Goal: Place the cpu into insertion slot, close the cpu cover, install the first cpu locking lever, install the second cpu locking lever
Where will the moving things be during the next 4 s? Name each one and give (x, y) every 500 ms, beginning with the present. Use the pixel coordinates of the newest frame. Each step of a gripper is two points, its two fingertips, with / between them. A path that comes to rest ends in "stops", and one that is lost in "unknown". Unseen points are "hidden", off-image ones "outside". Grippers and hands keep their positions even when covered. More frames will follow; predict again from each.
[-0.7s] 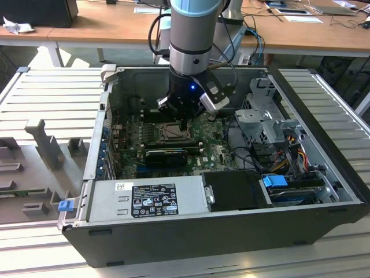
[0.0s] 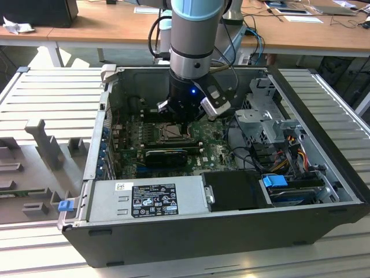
gripper: (183, 133)/(183, 133) (182, 135)/(181, 135) (174, 136)/(174, 136) (167, 138)/(167, 138) (165, 139)/(165, 139) (163, 140)/(162, 140) (160, 142)/(160, 142) stops

